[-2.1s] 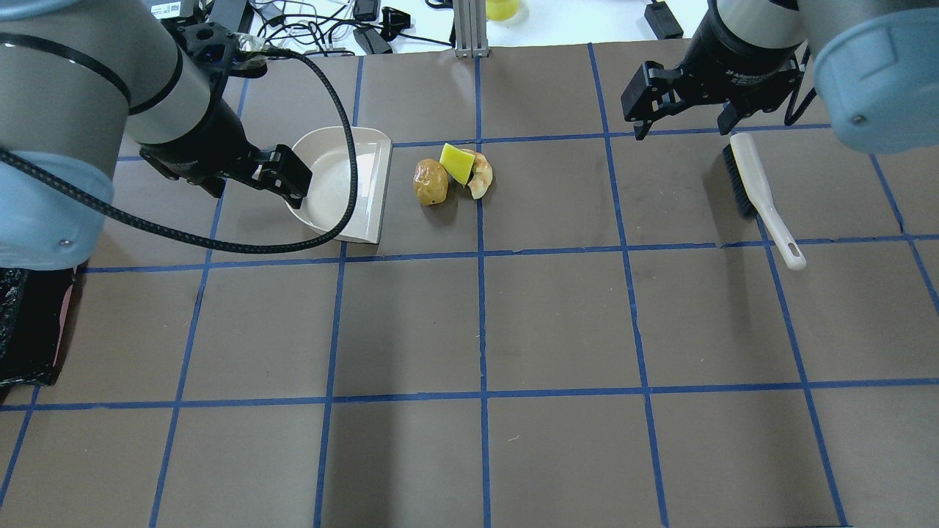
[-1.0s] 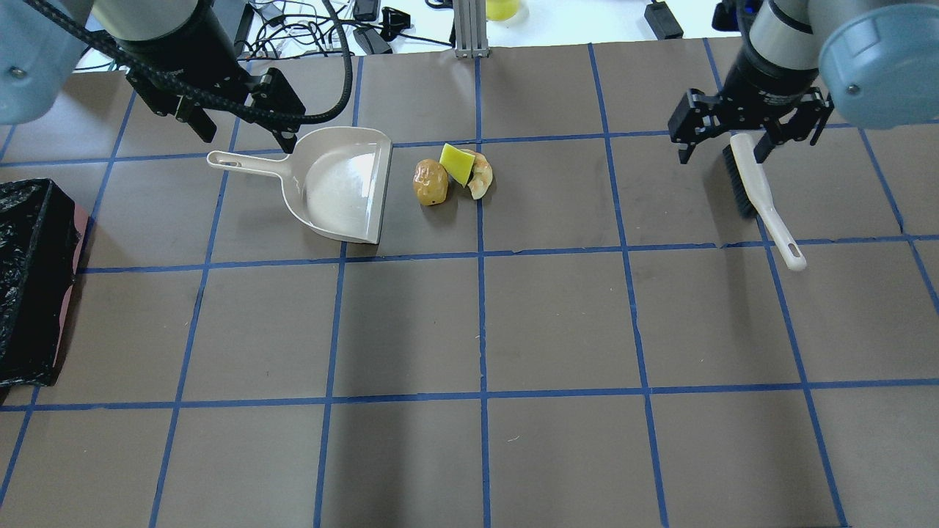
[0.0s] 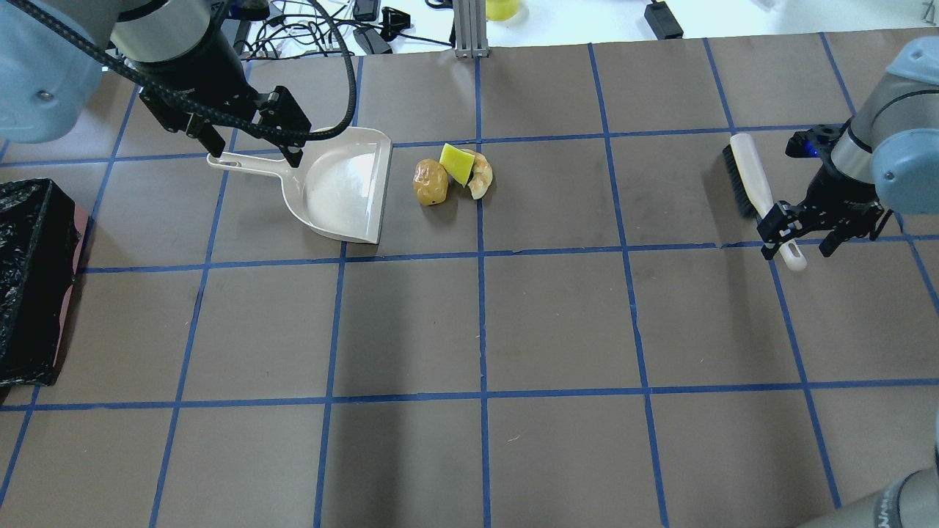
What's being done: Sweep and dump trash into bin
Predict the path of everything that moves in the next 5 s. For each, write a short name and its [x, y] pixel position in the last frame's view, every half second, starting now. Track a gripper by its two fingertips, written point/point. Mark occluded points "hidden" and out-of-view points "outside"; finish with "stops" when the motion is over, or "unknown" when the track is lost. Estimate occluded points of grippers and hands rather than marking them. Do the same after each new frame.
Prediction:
white hand brush with black bristles: [759, 192] [759, 192] [759, 192] [761, 191] [738, 169] [642, 169] [544, 190] [502, 193] [488, 191] [472, 194] [455, 198]
robot's left gripper: [227, 154]/[298, 162] [240, 141]/[304, 148] [263, 133]/[288, 138] [245, 124]/[285, 136] [214, 128]/[247, 159] [225, 138]/[231, 176] [232, 131]/[228, 167] [241, 142]/[237, 177] [243, 147]/[239, 181] [245, 159]/[242, 182] [246, 165]/[244, 178]
robot's right gripper: [766, 255]/[820, 253] [761, 259]/[810, 257] [761, 257]/[802, 256] [774, 253]/[790, 253] [753, 233]/[770, 232] [655, 235]/[673, 232] [552, 254]/[568, 251] [498, 260]/[514, 258] [491, 254]/[506, 253] [484, 255]/[499, 255] [461, 262]/[476, 261]

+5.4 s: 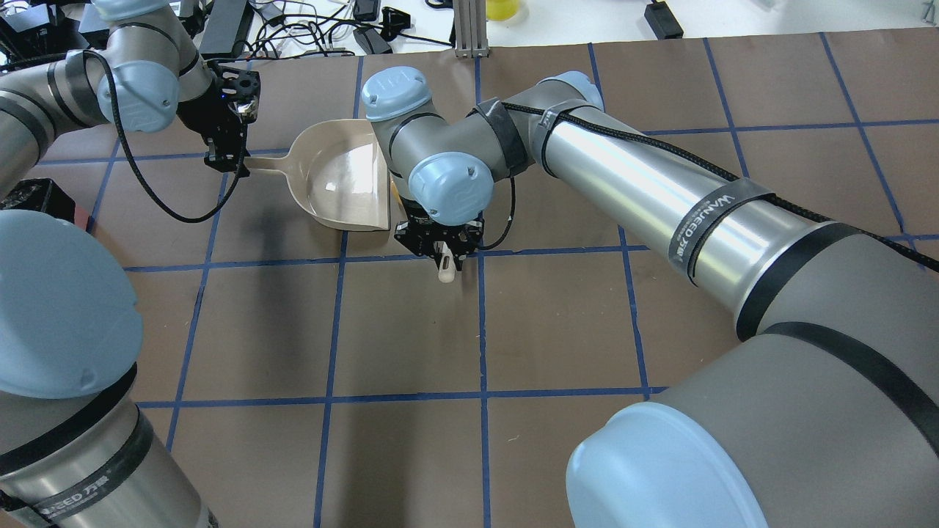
beige dustpan: [329, 175] [329, 175] [329, 175] [328, 175] [325, 174] [299, 164] [273, 154] [187, 161] [90, 180] [30, 198] hidden
white hand brush with black bristles: [440, 202] [417, 205] [393, 211] [365, 209] [354, 206] [461, 168] [569, 130] [677, 133] [737, 158] [745, 175] [748, 183]
golden potato-shaped lump: [405, 186] hidden [358, 192] hidden hidden hidden [260, 169] [183, 184] [114, 198] hidden hidden
yellow sponge piece: hidden hidden hidden hidden [342, 143] [315, 133] [288, 123] [208, 129] [145, 138] hidden hidden
small croissant: hidden hidden hidden hidden hidden hidden [288, 151] [216, 163] [151, 175] hidden hidden
robot's left gripper: [247, 164]/[246, 178] [248, 165]/[246, 178] [248, 165]/[247, 178] [248, 164]/[247, 178] [248, 167]/[246, 181] [248, 165]/[247, 179] [211, 158]/[210, 172] [100, 163]/[98, 178] outside outside outside
robot's right gripper: [444, 267]/[459, 267] [419, 272]/[434, 272] [394, 280]/[409, 280] [363, 275]/[378, 275] [339, 274]/[355, 275] [406, 229]/[422, 229] [543, 182]/[560, 183] [691, 200]/[708, 202] [773, 227]/[790, 227] [764, 240]/[780, 240] [761, 243]/[777, 243]

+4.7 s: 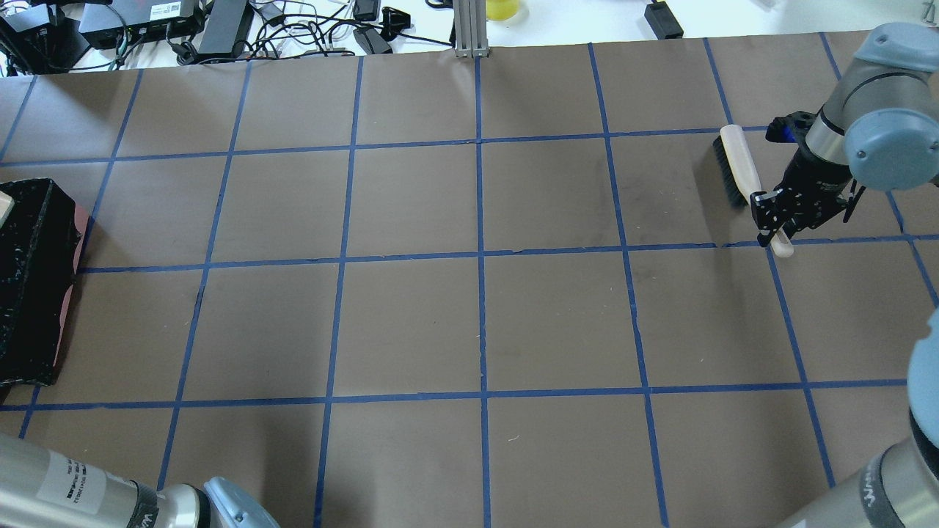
robot's right gripper: [761, 243]/[777, 243] [763, 242]/[779, 242] [765, 242]/[780, 242] [768, 245]/[784, 245] [770, 246]/[786, 246] [768, 248]/[789, 247] [766, 242]/[803, 241] [791, 191]/[855, 187] [767, 120]/[848, 108] [650, 129]/[735, 117] [623, 142]/[704, 131]

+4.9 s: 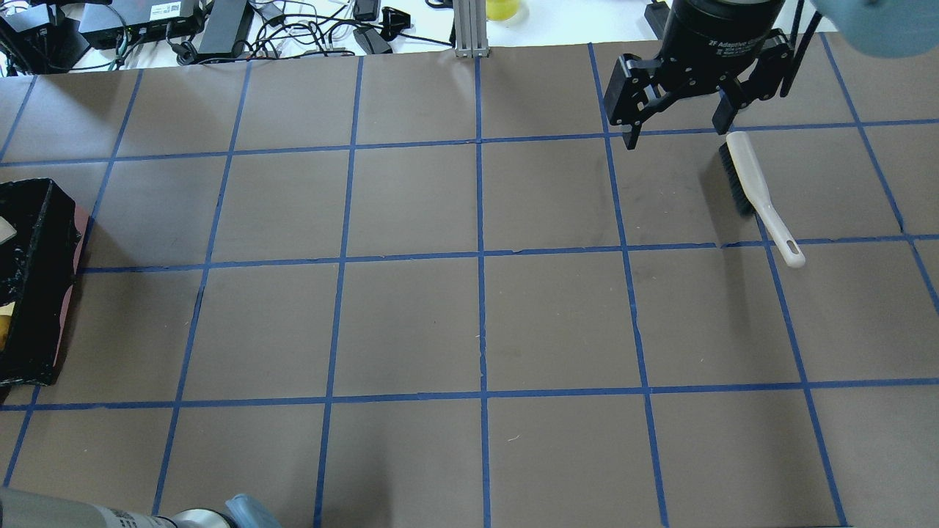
beige dustpan: [3, 230] [11, 187] [91, 151] [212, 130] [294, 146] [328, 160] [318, 176] [319, 182] stops
robot's left gripper: outside outside outside [118, 96]/[112, 114] [220, 127]/[216, 143] [252, 146]/[248, 161] [239, 167]/[236, 181] [243, 172]/[239, 185] [240, 170]/[236, 185] [248, 142]/[240, 181] [269, 124]/[273, 163]
robot's right gripper: [629, 142]/[712, 130] [602, 128]/[680, 121] [598, 118]/[676, 111] [597, 123]/[674, 116] [597, 123]/[675, 116] [600, 123]/[679, 115] [600, 123]/[679, 115] [604, 129]/[683, 121] [611, 138]/[691, 129] stops

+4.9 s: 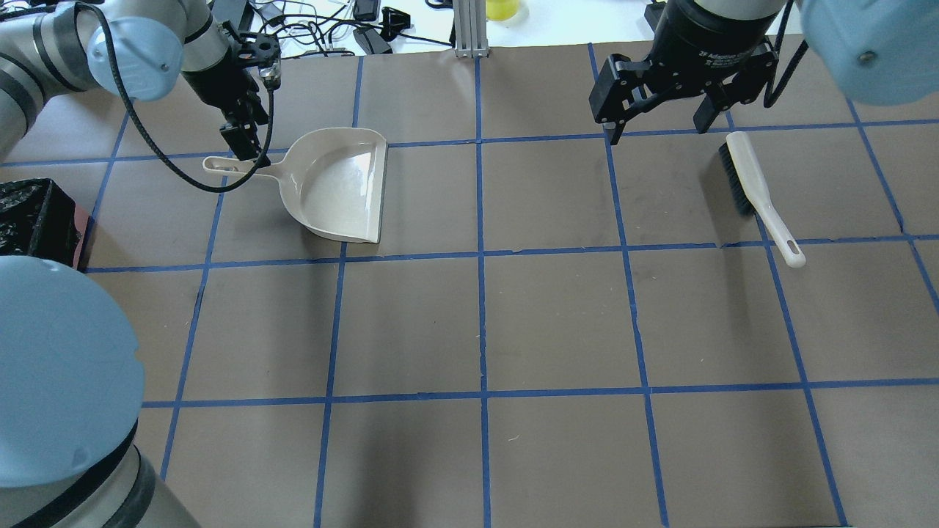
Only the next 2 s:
robot's left gripper: [266, 129]/[266, 168] [274, 110]/[297, 146] [249, 111]/[299, 139] [207, 124]/[276, 144] [212, 123]/[285, 135]

